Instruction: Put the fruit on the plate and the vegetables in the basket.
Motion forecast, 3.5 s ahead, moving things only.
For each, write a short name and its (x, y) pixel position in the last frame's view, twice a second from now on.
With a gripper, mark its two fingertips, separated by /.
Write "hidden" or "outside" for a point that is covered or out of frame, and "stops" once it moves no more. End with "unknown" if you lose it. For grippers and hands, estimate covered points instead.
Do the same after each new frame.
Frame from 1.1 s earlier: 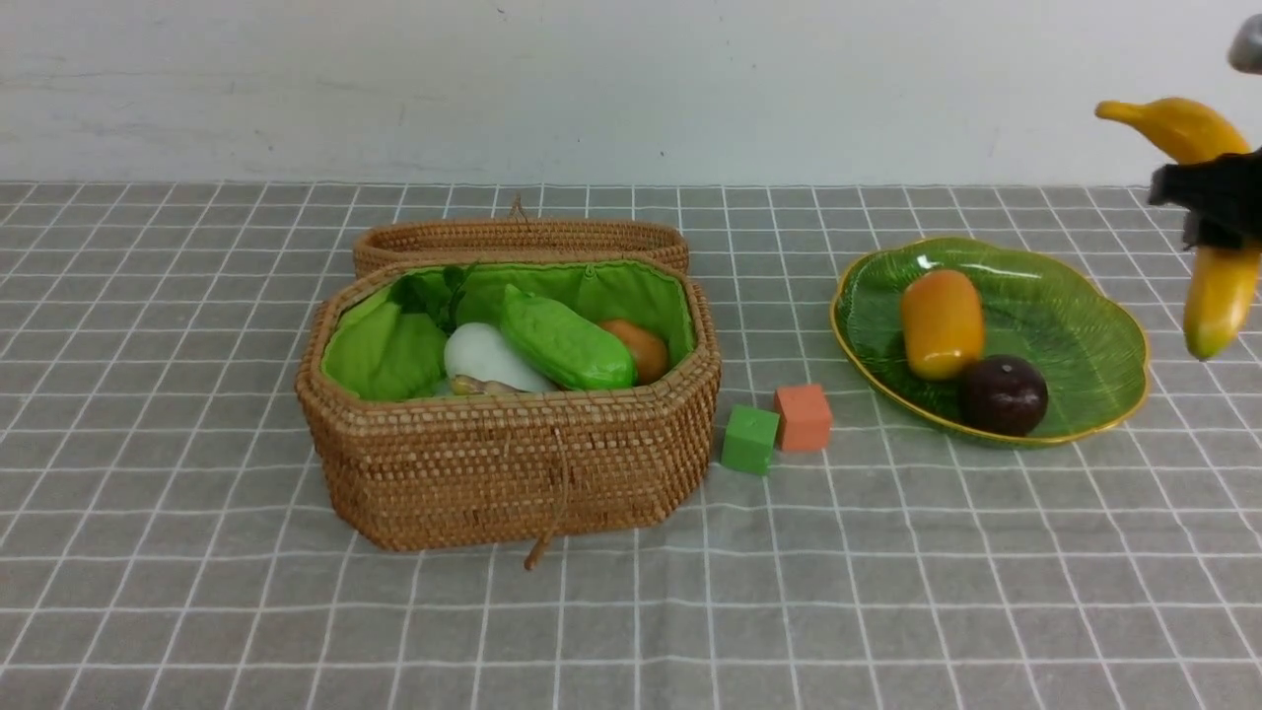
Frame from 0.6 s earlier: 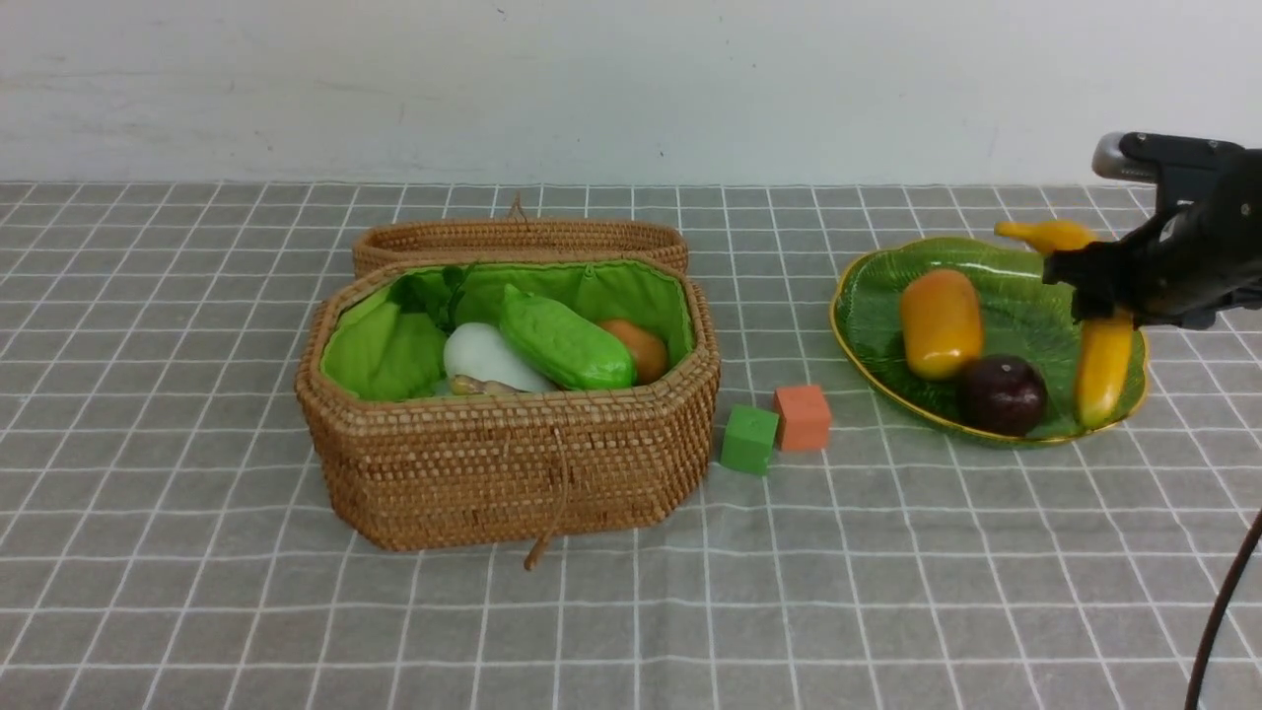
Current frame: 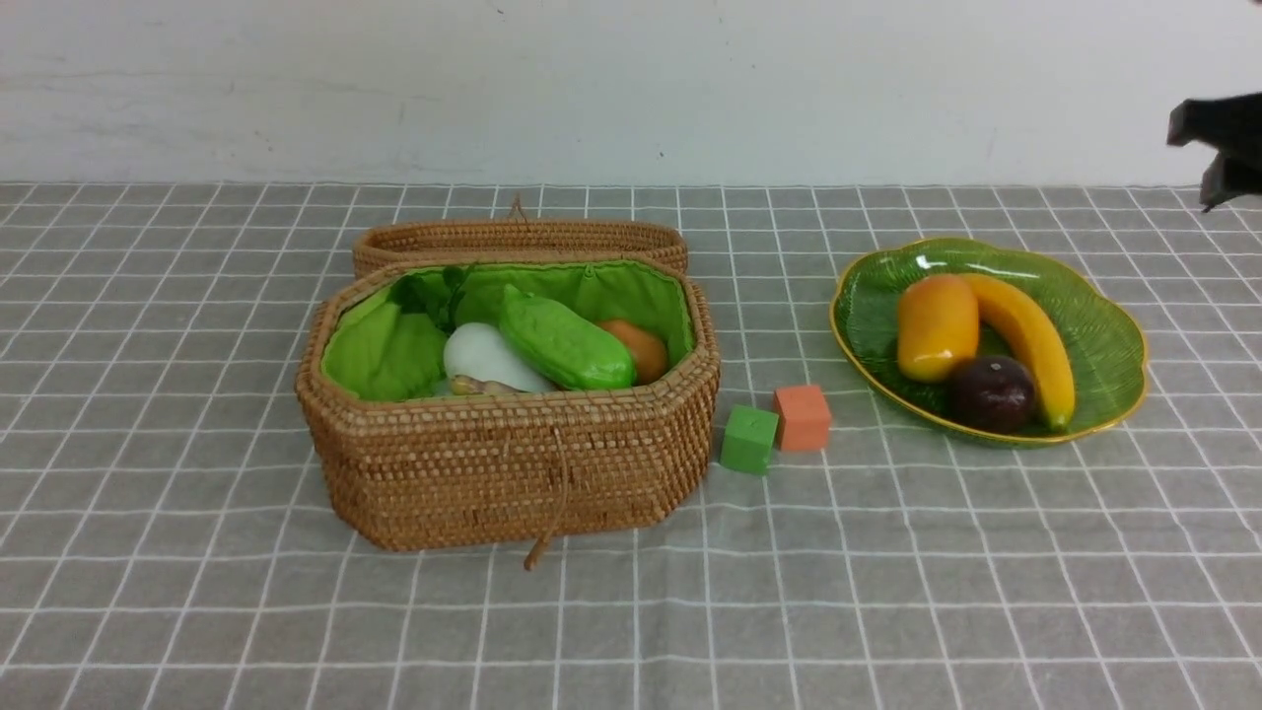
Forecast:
robot's right gripper: (1199, 196)/outside (1241, 435)/(1241, 435) outside outside outside outside stops

